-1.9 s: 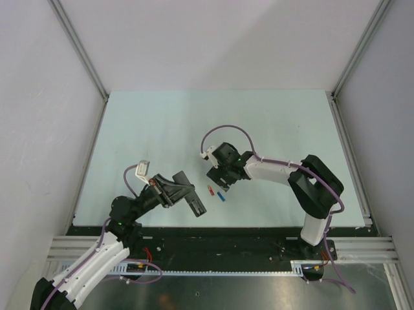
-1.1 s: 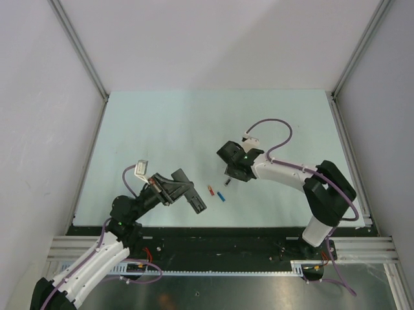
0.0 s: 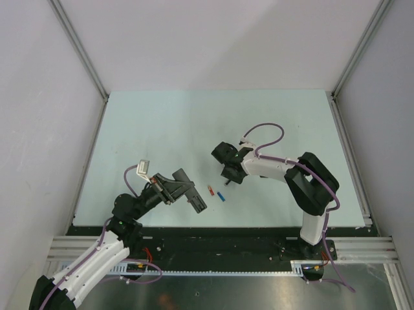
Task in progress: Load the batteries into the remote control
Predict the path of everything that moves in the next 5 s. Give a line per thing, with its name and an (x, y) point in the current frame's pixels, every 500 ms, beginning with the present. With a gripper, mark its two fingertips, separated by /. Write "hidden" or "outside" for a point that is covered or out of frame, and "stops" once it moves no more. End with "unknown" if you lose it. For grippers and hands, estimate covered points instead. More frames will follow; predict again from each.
black remote control: (190, 191) (190, 191) (190, 191) (190, 191) (192, 189) (198, 186) (208, 178) (211, 174) stops
black battery: (228, 182) (228, 182) (228, 182) (228, 181) (235, 176) (245, 170) (226, 178) (219, 183) (217, 185) stops
robot's left gripper: (193, 182)/(193, 182) (193, 182)/(193, 182) (193, 182)/(193, 182) (193, 182)/(193, 183) (195, 183)/(195, 183) (201, 178)/(202, 178) (213, 170)/(213, 170) (216, 165)/(216, 165) stops
robot's right gripper: (229, 176)/(235, 179) (228, 178)/(233, 180) (227, 177)/(233, 180) (231, 178)/(232, 178) (235, 172)/(235, 172) (247, 161)/(247, 161) (228, 173)/(228, 173) (216, 177)/(216, 177) (215, 177)/(215, 177) (215, 178)/(215, 178) (216, 182)/(216, 182)

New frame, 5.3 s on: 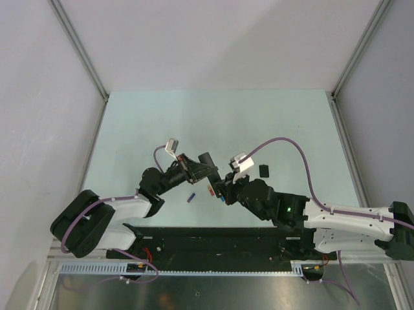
black remote control: (212, 175) (211, 175) (211, 176) (211, 175) (211, 174) (211, 172) (212, 169) (213, 166) stops
black battery: (217, 187) hidden hidden hidden hidden (217, 185) (218, 181) stops
robot's left gripper: (217, 166)/(217, 166) (217, 167)/(217, 167) (217, 168)/(217, 167) (217, 166)/(217, 166) (216, 164)/(216, 164) (216, 164)/(216, 163) (216, 160)/(216, 159) stops
robot's right gripper: (216, 183)/(216, 183) (213, 184)/(213, 184) (214, 184)/(214, 184) (213, 185)/(216, 184) (211, 186)/(219, 183) (209, 182)/(223, 176) (225, 163)/(244, 166) (219, 169)/(232, 180) (214, 174)/(225, 184) stops

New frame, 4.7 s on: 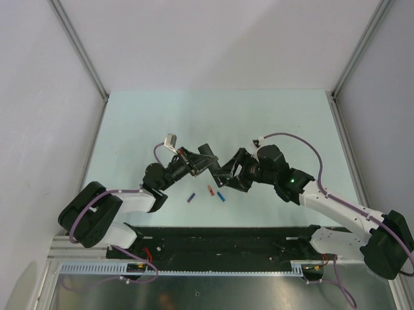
black remote control: (212, 165) (212, 165) (212, 166) (211, 166) (210, 165) (209, 165) (208, 164) (195, 173) (189, 183) (187, 185) (186, 185)
black battery: (218, 178) (218, 178) (218, 179) (217, 179) (215, 178) (214, 178) (213, 178) (200, 187) (193, 196) (191, 198) (190, 198)
robot's left gripper: (217, 157)/(217, 156) (217, 157)/(217, 156) (217, 157)/(217, 156) (216, 157)/(216, 156) (216, 157)/(216, 156) (215, 156)/(215, 155) (214, 154)/(214, 154) (199, 162)/(199, 162) (194, 176)/(194, 176) (191, 176)/(191, 176) (190, 176)/(190, 176)
robot's right gripper: (215, 173)/(224, 182) (215, 172)/(223, 180) (215, 173)/(221, 180) (214, 174)/(219, 180) (213, 175)/(218, 180) (210, 176)/(214, 180) (210, 174)/(221, 183) (229, 175)/(247, 174) (231, 195)/(239, 192) (220, 196)/(229, 191) (218, 197)/(226, 192)

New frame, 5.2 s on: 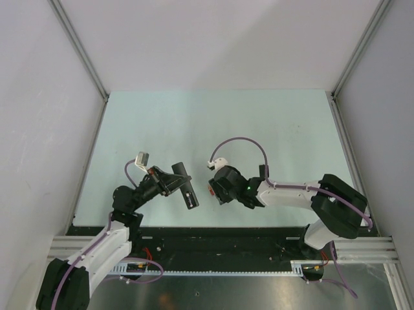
robot's right gripper: (217, 196)/(224, 191) (222, 198)/(226, 195) (224, 197)/(225, 196) (233, 193)/(233, 193) (233, 177)/(233, 177) (233, 170)/(233, 170) (234, 171)/(237, 165) (232, 153)/(243, 147) (226, 161)/(244, 167) (225, 165)/(242, 172) (225, 166)/(240, 171)

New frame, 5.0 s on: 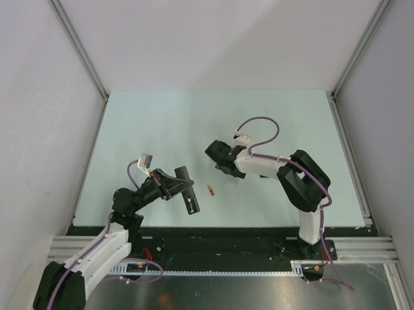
robot's right gripper: (226, 166)/(241, 171) (226, 167)/(239, 172) (229, 167)/(237, 170) (228, 170)/(237, 166) (228, 179)/(233, 172) (225, 180)/(234, 171) (227, 159)/(241, 156) (230, 172)/(240, 176) (226, 173)/(233, 177) (226, 177)/(232, 180) (227, 178)/(230, 180)

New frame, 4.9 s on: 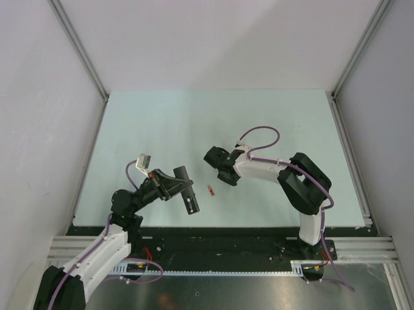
black remote control: (186, 191) (186, 191) (186, 190) (189, 188) (198, 186) (208, 182) (211, 180) stops
black battery: (190, 203) (190, 203) (190, 203) (192, 200) (201, 197) (210, 193) (214, 191) stops
blue battery: hidden hidden hidden (234, 181) (230, 185) (225, 192) (221, 194) (220, 193) (219, 192) stops
robot's left gripper: (192, 181)/(192, 181) (192, 181)/(192, 181) (192, 181)/(192, 181) (192, 177)/(192, 177) (200, 177)/(201, 176) (215, 173)/(215, 172) stops
robot's right gripper: (226, 178)/(231, 180) (228, 179)/(229, 179) (235, 179)/(235, 179) (236, 183)/(236, 183) (238, 192)/(238, 192) (229, 199)/(229, 199) (224, 198)/(224, 198) stops

